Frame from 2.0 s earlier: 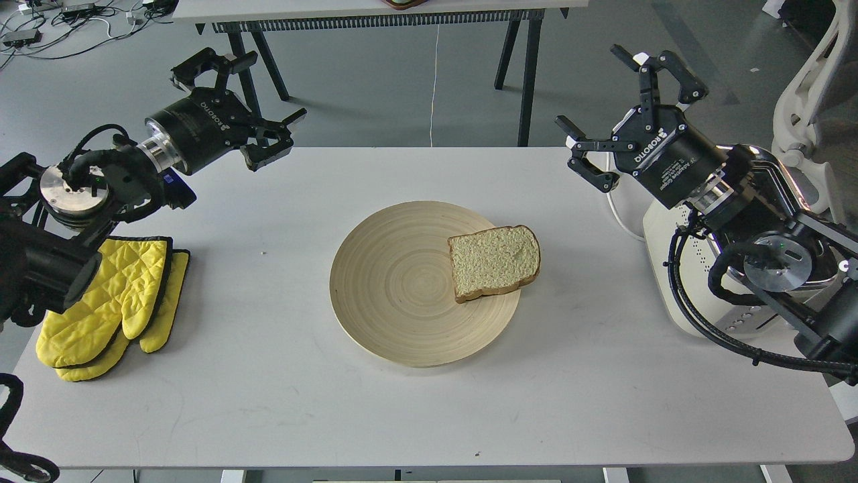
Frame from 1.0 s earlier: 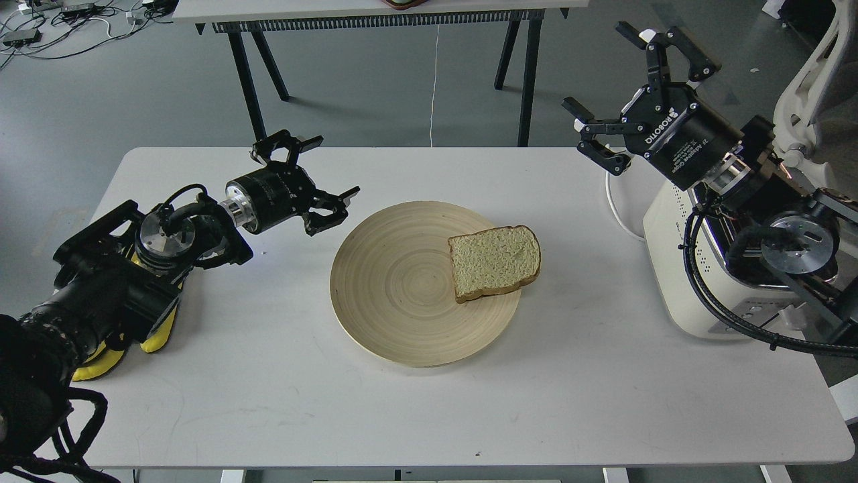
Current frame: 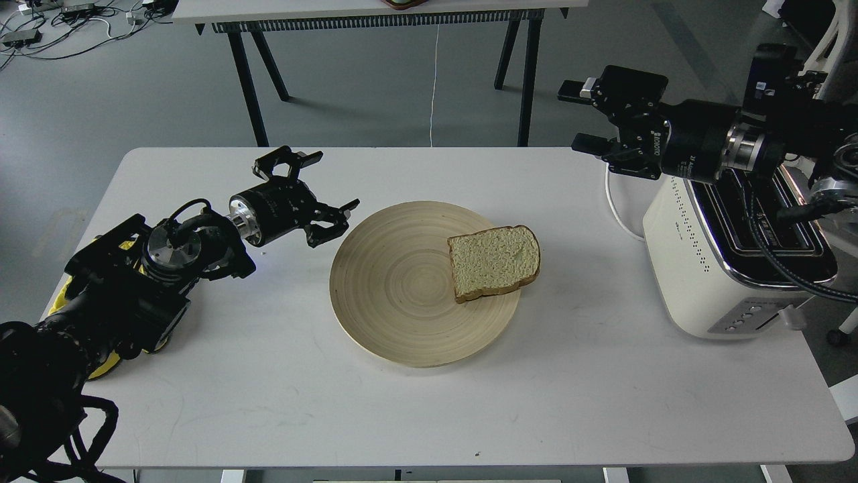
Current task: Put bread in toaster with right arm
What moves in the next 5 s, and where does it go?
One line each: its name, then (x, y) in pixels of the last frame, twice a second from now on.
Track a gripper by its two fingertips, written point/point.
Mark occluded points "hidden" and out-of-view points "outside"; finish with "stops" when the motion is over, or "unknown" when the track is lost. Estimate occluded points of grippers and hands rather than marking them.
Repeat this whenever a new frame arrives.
right gripper: (560, 91)/(574, 142) (547, 147)/(585, 178) (548, 186)/(587, 201) (552, 202)/(589, 215) (538, 216)/(573, 228) (521, 232)/(554, 243) (512, 239)/(544, 250) (511, 240)/(542, 251) (507, 244)/(536, 255) (509, 248)/(527, 256) (515, 251)/(522, 256)

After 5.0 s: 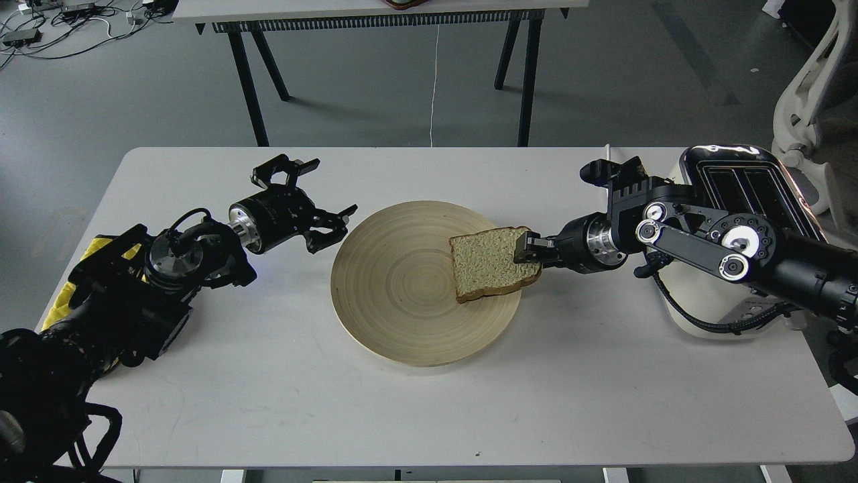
slice of bread: (495, 264) (488, 260) (471, 249) (485, 216) (569, 149) (653, 81) (777, 63) (849, 77) (823, 143) (794, 174) (775, 175)
right gripper: (515, 251)/(521, 256) (511, 244)/(517, 250) (494, 229)/(501, 235) (510, 194)/(516, 201) (599, 128)/(605, 135) (689, 61)/(694, 69) (803, 43)/(806, 51) (853, 55)/(854, 63) (848, 126)/(850, 133) (829, 160)/(834, 167) (810, 164)/(815, 169)

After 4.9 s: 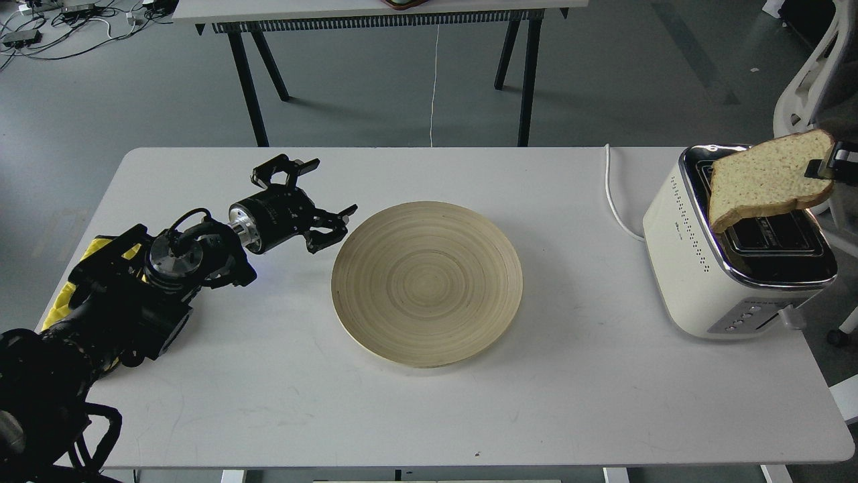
slice of bread: (771, 180) (795, 151) (815, 146) (817, 159) (792, 164) (780, 165) (775, 152) (788, 159) (796, 168) (798, 184) (788, 193)
right gripper: (806, 169)/(811, 174) (831, 136)/(837, 142) (851, 131)/(855, 138) (848, 144)/(853, 151) (817, 151)/(824, 155) (804, 152)/(811, 156) (807, 136)/(814, 141) (821, 143)/(827, 149) (831, 153)/(836, 159) (830, 169)/(836, 174) (818, 181)/(824, 185)

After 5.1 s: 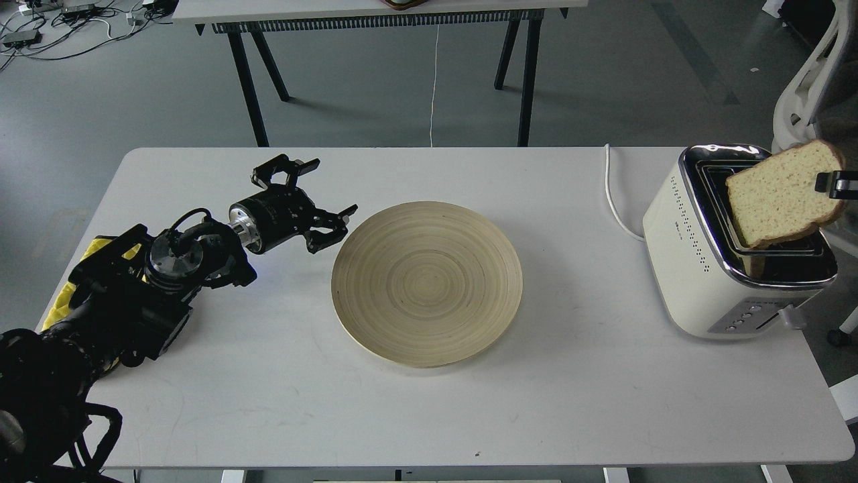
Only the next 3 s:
slice of bread: (786, 195) (767, 200) (749, 205) stops
left gripper: (319, 161)/(357, 207) (319, 161)/(357, 207) (319, 161)/(357, 207) (338, 165)/(375, 211) (327, 147)/(365, 195) (283, 94)/(326, 144) (250, 64)/(298, 115)
right gripper: (815, 182)/(822, 186) (796, 178)/(805, 179) (778, 171)/(789, 168) (753, 115)/(797, 136) (665, 149)/(701, 193) (625, 112)/(625, 173) (635, 44)/(591, 114)

